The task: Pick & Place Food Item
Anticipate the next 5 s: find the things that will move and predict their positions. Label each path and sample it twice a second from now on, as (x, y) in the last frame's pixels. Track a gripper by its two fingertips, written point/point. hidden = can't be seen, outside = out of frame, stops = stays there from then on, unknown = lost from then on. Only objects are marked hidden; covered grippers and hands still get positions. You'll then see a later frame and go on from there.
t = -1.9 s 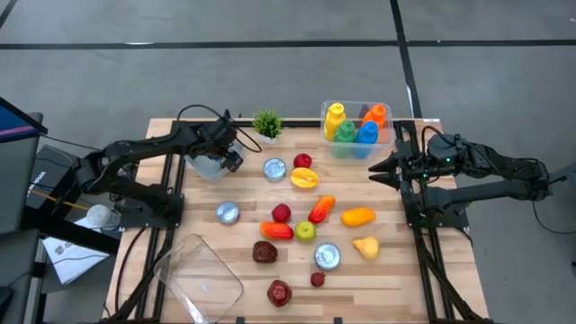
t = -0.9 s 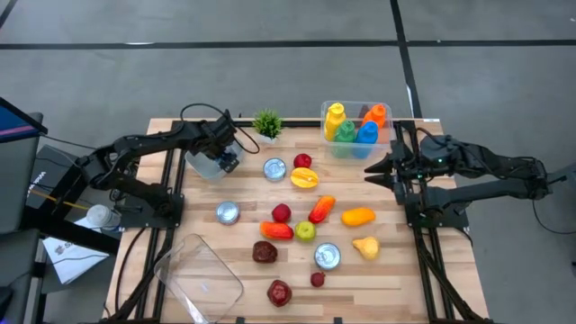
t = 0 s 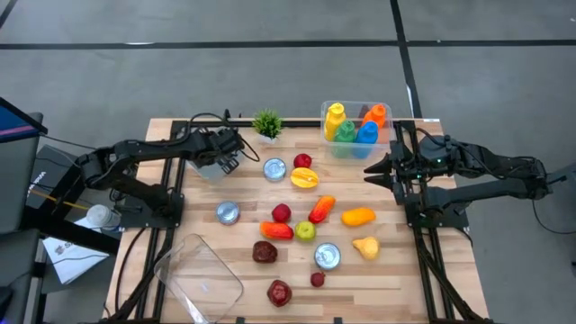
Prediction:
silver-topped can: (275, 170) (275, 170) (275, 170) (275, 170) (275, 170) (275, 169) (275, 169) (275, 170) (274, 176) (270, 176) (259, 172)
robot's left gripper: (217, 142)/(224, 150) (218, 146)/(224, 154) (220, 149)/(232, 163) (237, 144)/(249, 156) (268, 149)/(278, 162) (264, 156)/(276, 166) (265, 161)/(273, 168) (269, 167)/(269, 167) (265, 168)/(265, 168) (264, 169)/(264, 169) (257, 163)/(257, 163)

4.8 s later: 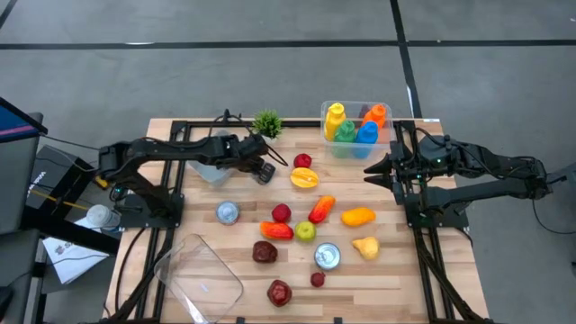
silver-topped can: (261, 173) (256, 171) (257, 171) hidden hidden hidden (266, 194) (266, 195) hidden hidden hidden
robot's left gripper: (262, 164)/(262, 164) (261, 163)/(262, 164) (262, 170)/(266, 182) (258, 176)/(262, 187) (254, 183)/(255, 187) (252, 191)/(252, 191) (256, 188)/(256, 188) (266, 183)/(267, 185) (267, 200)/(268, 210) (265, 206)/(265, 214) (259, 201)/(260, 207)

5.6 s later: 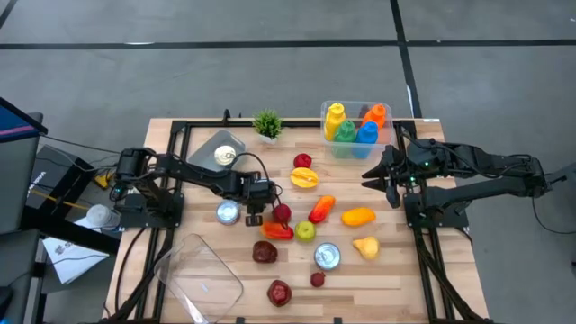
silver-topped can: (263, 190) (263, 190) (257, 188) (243, 181) (227, 171) (212, 168) (208, 168) stops
robot's left gripper: (262, 202)/(262, 208) (260, 205)/(260, 205) (257, 201)/(257, 201) (260, 196)/(260, 196) (252, 176)/(252, 176) (217, 160)/(217, 160) (212, 169)/(212, 169) (213, 175)/(213, 175) (218, 165)/(223, 169) (233, 207)/(237, 215) (230, 223)/(234, 233)

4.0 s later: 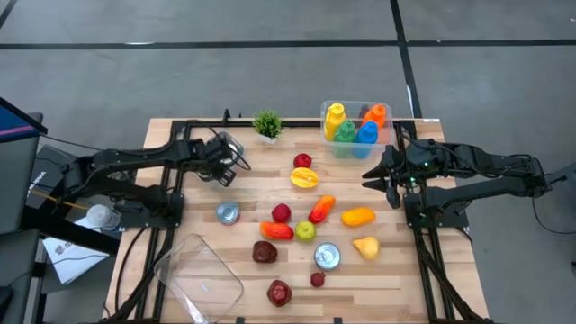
silver-topped can: (228, 213) hidden hidden hidden (229, 214) (230, 216) (231, 218) (233, 221) (243, 216) (248, 213) (248, 213)
robot's left gripper: (218, 165)/(223, 169) (233, 207)/(237, 215) (230, 223)/(234, 233) (220, 208)/(228, 224) (218, 208)/(229, 225) (224, 198)/(233, 216) (225, 202)/(234, 219) (226, 211)/(230, 216) (239, 208)/(239, 208) (247, 186)/(247, 186) (234, 211)/(234, 211)
robot's right gripper: (362, 184)/(363, 177) (362, 184)/(363, 177) (362, 184)/(363, 177) (362, 184)/(363, 177) (362, 184)/(363, 177) (362, 184)/(363, 177) (362, 184)/(363, 177) (362, 184)/(363, 177) (361, 183)/(361, 176) (348, 180)/(348, 173) (297, 189)/(299, 184)

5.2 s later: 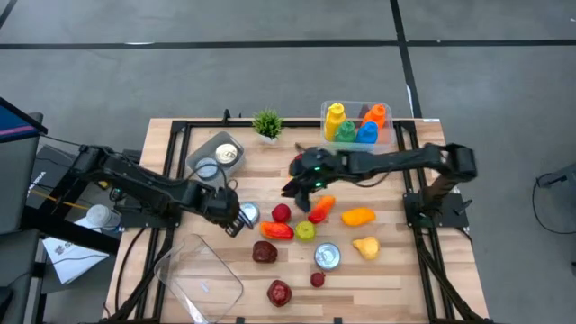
silver-topped can: (248, 213) (248, 213) (248, 213) (249, 213) (251, 212) (255, 209) (256, 208) (256, 208) (256, 208) (258, 207) (261, 205)
robot's left gripper: (232, 220)/(232, 220) (225, 218)/(225, 218) (227, 217)/(227, 217) (228, 215)/(228, 215) (228, 215)/(228, 215) (228, 209)/(228, 209) (229, 208)/(229, 208) (229, 208)/(229, 208) (230, 208)/(230, 208) (234, 203)/(236, 203) (243, 209)/(248, 210)
robot's right gripper: (281, 196)/(282, 192) (258, 202)/(259, 202) (249, 208)/(249, 208) (253, 206)/(253, 206) (257, 203)/(257, 203) (260, 201)/(260, 201) (264, 191)/(264, 191) (263, 197)/(263, 197) (265, 201)/(265, 201) (268, 200)/(268, 200) (272, 198)/(272, 198)

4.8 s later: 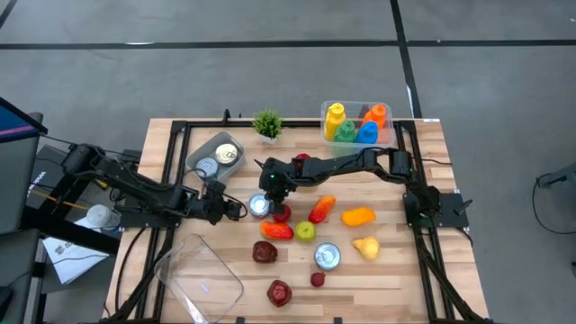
silver-topped can: (259, 206) (264, 202) (269, 198) (272, 196) (265, 203) (267, 202) (272, 211) (273, 212) (273, 212) (273, 212) (271, 197)
robot's left gripper: (238, 206)/(242, 207) (246, 212)/(254, 212) (246, 209)/(255, 209) (248, 196)/(254, 194) (253, 200)/(253, 200) (259, 208)/(259, 208) (263, 198)/(263, 198) (257, 204)/(257, 204) (261, 221)/(261, 221) (265, 219)/(265, 219) (265, 215)/(265, 215)
robot's right gripper: (270, 199)/(270, 199) (272, 199)/(272, 199) (275, 188)/(275, 188) (288, 187)/(288, 187) (279, 197)/(279, 197) (272, 195)/(272, 195) (265, 197)/(265, 197) (282, 195)/(282, 195) (284, 208)/(284, 208) (284, 209)/(284, 209) (280, 207)/(280, 207)

